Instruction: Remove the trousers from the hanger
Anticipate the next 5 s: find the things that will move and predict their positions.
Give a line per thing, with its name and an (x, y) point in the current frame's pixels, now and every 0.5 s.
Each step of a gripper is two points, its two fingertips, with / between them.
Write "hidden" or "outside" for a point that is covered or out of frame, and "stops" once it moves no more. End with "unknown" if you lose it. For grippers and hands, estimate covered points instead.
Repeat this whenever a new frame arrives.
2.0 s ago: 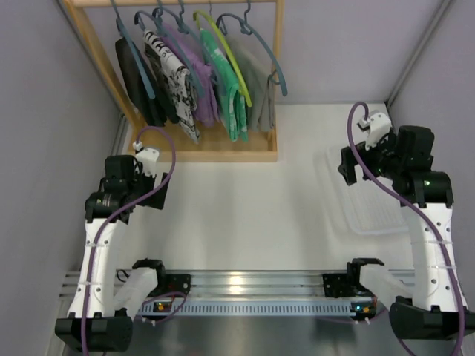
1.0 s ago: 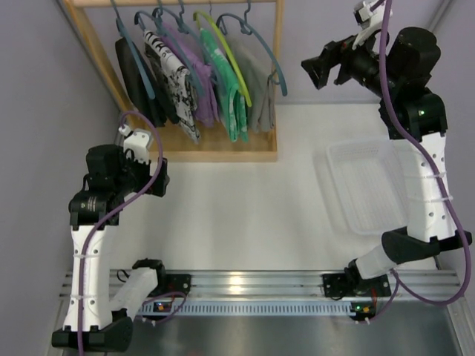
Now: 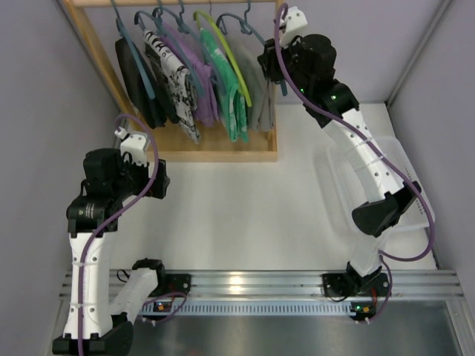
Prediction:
grey trousers: (252, 86) (251, 85) (251, 79) (259, 79) (273, 97) (281, 121) (287, 145) (285, 148) (285, 150) (289, 150) (291, 150)
blue plastic hanger: (255, 44) (252, 44) (252, 39) (266, 38) (284, 53) (292, 79) (298, 106) (296, 110) (295, 114) (297, 115) (300, 114)
robot's left gripper: (140, 173)/(169, 181) (140, 172)/(169, 180) (141, 170)/(170, 176) (150, 164)/(176, 171) (171, 142)/(191, 152) (214, 116)/(223, 118) (276, 113)/(284, 108) (306, 105)/(314, 99) (304, 122)/(313, 115) (308, 117)/(318, 109) (310, 116)/(319, 109)
robot's right gripper: (258, 58)/(265, 55) (259, 54)/(260, 53) (260, 48)/(261, 48) (276, 51)/(278, 51) (299, 73)/(301, 73) (313, 108)/(315, 108) (313, 123)/(314, 123) (306, 127)/(308, 127) (310, 127)/(312, 127) (307, 132)/(308, 132) (307, 130)/(308, 130)

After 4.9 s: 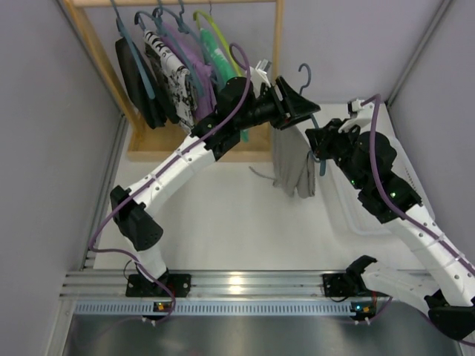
grey trousers: (292, 150) (287, 152) (286, 149) (282, 147) (280, 136) (278, 131) (284, 138) stops
blue plastic hanger: (300, 114) (299, 116) (296, 115) (294, 117) (290, 111) (289, 111) (293, 125) (293, 130) stops
robot's left gripper: (310, 116)/(319, 109) (309, 118)/(320, 108) (318, 129)/(328, 119) (316, 117)/(317, 116) (313, 118)/(314, 117) (313, 120)/(313, 119) (312, 134)/(313, 133) (312, 135)/(313, 134) stops
robot's right gripper: (307, 130)/(309, 130) (306, 131)/(308, 131) (300, 130)/(302, 130) (300, 138)/(302, 138) (298, 142)/(327, 129) (317, 183)/(345, 168) (294, 190)/(317, 170) (289, 180)/(308, 163) (296, 167)/(309, 157) (290, 167)/(305, 153) (290, 170)/(304, 155)

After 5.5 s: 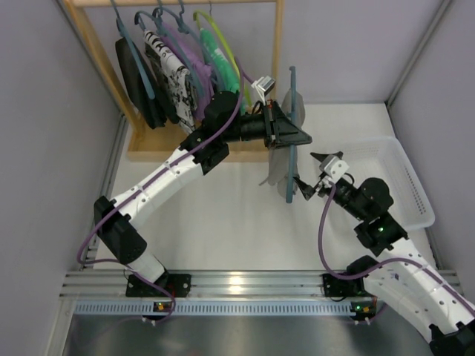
grey trousers: (286, 143) (286, 143) (286, 141) (286, 141) (286, 141) (287, 140) (294, 146) (301, 145) (316, 135) (340, 123) (383, 127)
blue plastic hanger: (292, 134) (292, 134) (292, 132) (292, 131) (292, 131) (292, 130) (287, 134) (284, 137) (280, 142) (277, 148) (274, 154)
robot's left gripper: (311, 140)/(311, 139) (311, 139)/(311, 138) (311, 137)/(312, 137) (311, 137)/(312, 136) (311, 136)/(312, 136) (312, 135)/(312, 134) (304, 137)/(305, 136) (300, 144)/(300, 143) (294, 151)/(295, 151) (293, 159)/(293, 158) (290, 166)/(291, 165)
robot's right gripper: (292, 174)/(310, 154) (291, 182)/(310, 160) (293, 187)/(312, 164) (292, 181)/(312, 160) (288, 182)/(307, 161) (301, 157)/(304, 154) (318, 140)/(318, 140) (340, 113)/(340, 113) (372, 77)/(372, 77) (418, 40)/(418, 40) outside

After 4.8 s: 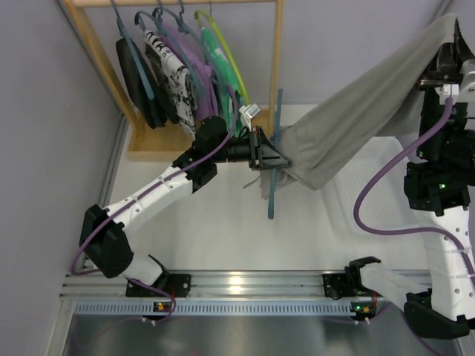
grey trousers: (356, 119) (402, 129) (427, 126) (402, 125) (375, 181) (369, 183) (364, 184) stops
blue plastic hanger: (275, 152) (274, 154) (273, 153) (273, 148) (272, 138) (269, 137) (267, 135) (267, 133) (268, 129) (269, 120) (271, 103)
robot's left gripper: (291, 163)/(291, 163) (290, 166)/(290, 165) (290, 166)/(290, 166) (290, 164)/(290, 164) (288, 159)/(289, 159) (287, 158)/(287, 158) (285, 152)/(286, 152) (288, 144)/(288, 144) (288, 141)/(288, 141) (278, 142)/(285, 142) (253, 152)/(262, 160)
robot's right gripper: (454, 16)/(454, 16) outside outside (453, 69)/(453, 69) (405, 123)/(405, 123) (373, 139)/(402, 135) (337, 140)/(362, 126) (266, 176)/(278, 163) (264, 171)/(264, 170) (266, 167)/(266, 167) (266, 144)/(266, 144)

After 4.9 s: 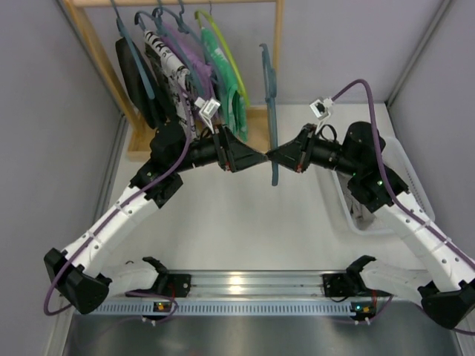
blue plastic hanger: (271, 110) (268, 58) (268, 43) (268, 39) (271, 40) (272, 49) (270, 50) (269, 50) (269, 49) (274, 50) (270, 49)
robot's left gripper: (258, 152)/(267, 158) (235, 144)/(244, 156) (232, 144)/(241, 154) (229, 143)/(239, 152) (228, 143)/(237, 150) (218, 142)/(231, 148) (197, 133)/(216, 134) (214, 91)/(226, 82) (222, 67)/(231, 56) (234, 69)/(241, 59) (245, 65)/(248, 61)
robot's right gripper: (266, 154)/(266, 154) (259, 93)/(259, 93) (259, 70)/(259, 70) (258, 69)/(258, 69) (262, 62)/(264, 65) (271, 68)/(283, 76) (298, 85)/(317, 89) (327, 96)/(346, 102) (328, 95)/(346, 103) (331, 93)/(349, 101) (332, 96)/(349, 104)

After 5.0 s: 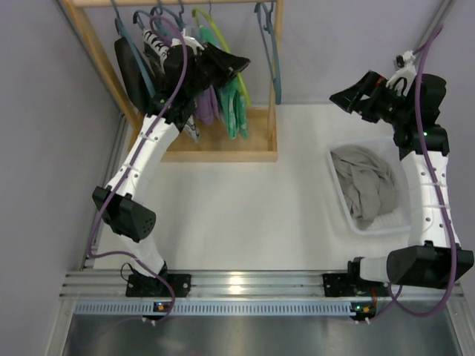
green patterned trousers: (228, 87) (231, 90) (235, 89) (238, 90) (235, 98) (228, 124) (226, 127) (227, 126) (232, 123) (239, 119) (246, 111)
lime green hanger: (224, 50) (229, 50) (239, 50) (240, 57) (238, 65) (227, 86) (226, 89) (226, 89) (226, 87) (227, 93) (227, 108)
robot's left gripper: (246, 63)/(247, 61) (250, 57)/(251, 56) (262, 61)/(263, 60) (264, 72)/(265, 71) (261, 76)/(262, 75) (248, 93)/(248, 92) (248, 94)/(248, 92) (247, 92)/(248, 91) (246, 89)/(246, 88) (244, 102)/(245, 101) (245, 123)/(245, 122)
robot's right gripper: (332, 97)/(349, 105) (331, 100)/(348, 108) (330, 103)/(345, 110) (329, 106)/(345, 110) (325, 115)/(342, 113) (271, 155)/(291, 134) (230, 145)/(252, 127) (230, 126)/(251, 113) (233, 115)/(239, 112) (244, 110)/(244, 110) (258, 92)/(258, 92)

